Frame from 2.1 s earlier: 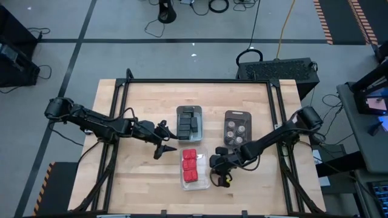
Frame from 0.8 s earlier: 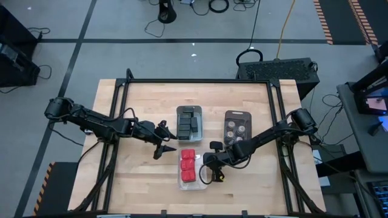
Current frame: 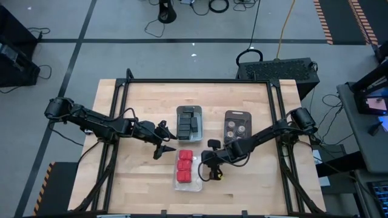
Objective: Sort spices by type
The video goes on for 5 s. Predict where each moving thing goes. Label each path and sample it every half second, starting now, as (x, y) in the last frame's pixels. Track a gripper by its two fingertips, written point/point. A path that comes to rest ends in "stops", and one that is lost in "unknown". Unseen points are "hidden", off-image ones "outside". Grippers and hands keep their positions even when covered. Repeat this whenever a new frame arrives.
robot's left gripper: (177, 139)/(176, 150) (177, 139)/(176, 150) (170, 126)/(169, 138) (155, 112)/(156, 124) (145, 109)/(147, 121) (146, 111)/(148, 122) (147, 112)/(149, 123) (151, 115)/(153, 126) stops
robot's right gripper: (204, 163)/(204, 163) (204, 160)/(204, 160) (211, 147)/(211, 147) (223, 136)/(223, 136) (230, 131)/(230, 131) (235, 130)/(235, 130) (241, 128)/(241, 128) (240, 130)/(240, 130) stops

